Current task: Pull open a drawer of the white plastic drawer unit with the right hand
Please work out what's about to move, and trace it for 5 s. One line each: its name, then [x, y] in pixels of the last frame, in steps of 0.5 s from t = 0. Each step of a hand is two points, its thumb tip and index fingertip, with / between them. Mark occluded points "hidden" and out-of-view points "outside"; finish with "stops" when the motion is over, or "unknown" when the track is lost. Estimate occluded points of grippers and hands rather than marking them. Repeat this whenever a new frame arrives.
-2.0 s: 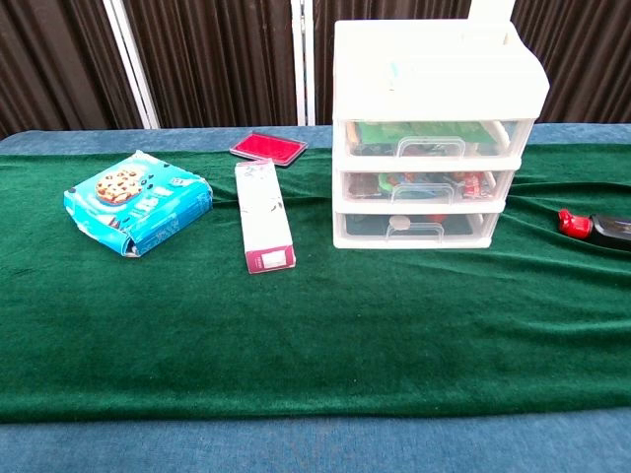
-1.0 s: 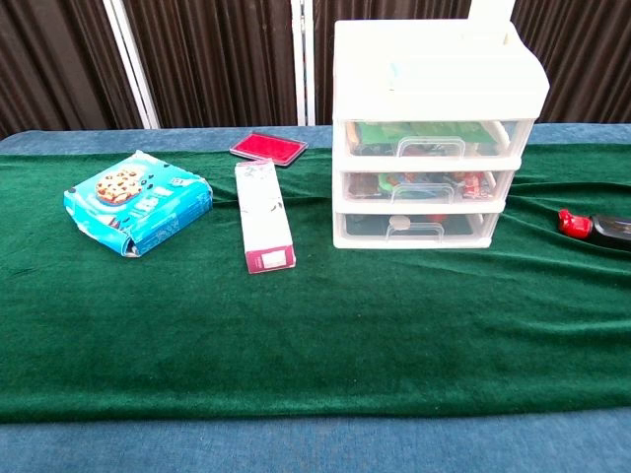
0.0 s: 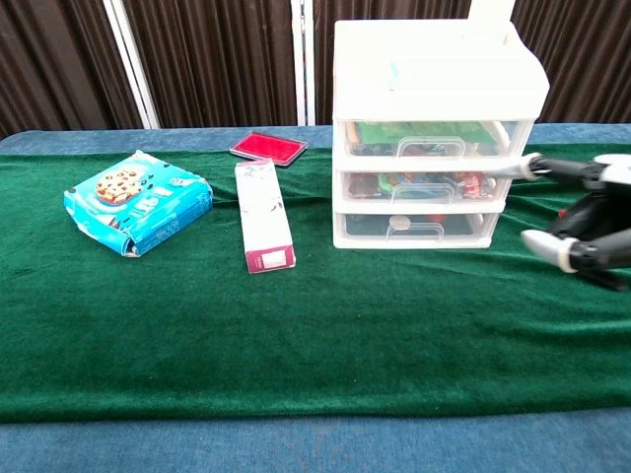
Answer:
clear plastic drawer with green packets: [425, 120] [425, 120] [425, 120] [423, 118] [421, 118] [423, 119] [422, 119] [418, 118] [415, 123] [416, 127] [417, 137]
right robot hand: [524, 236]/[487, 172] [461, 211]/[442, 161] [442, 203]/[435, 159] [438, 191]/[433, 152] [426, 189]/[421, 152] [418, 192]/[411, 156] [407, 190]/[400, 154] [399, 192]/[391, 158] [399, 193]/[386, 164] [401, 201]/[385, 169] [414, 211]/[388, 182]

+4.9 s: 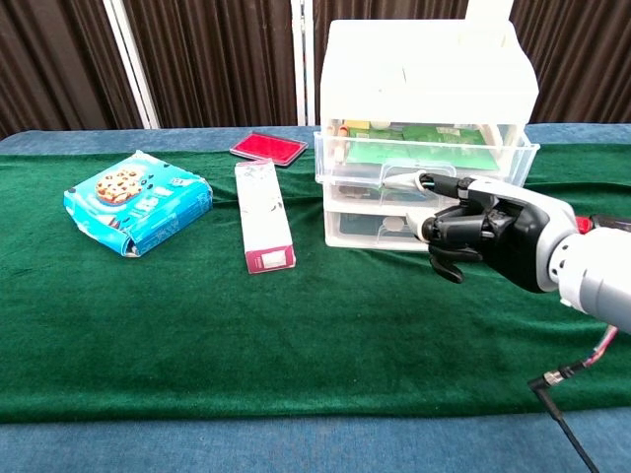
clear plastic drawer with green packets: [416, 136] [421, 139] [421, 139] [421, 139] [421, 139] [421, 139] [421, 139] [422, 141] [426, 150] [434, 166] [437, 173]
right robot hand: [410, 212]/[385, 182] [429, 209]/[400, 178] [483, 176]/[449, 126] [527, 190]/[477, 134] [537, 177]/[489, 124] [535, 180]/[490, 127] [514, 184]/[472, 132] [507, 183]/[469, 160] [515, 187]/[479, 178] [536, 195]/[497, 189] [547, 194]/[505, 184]

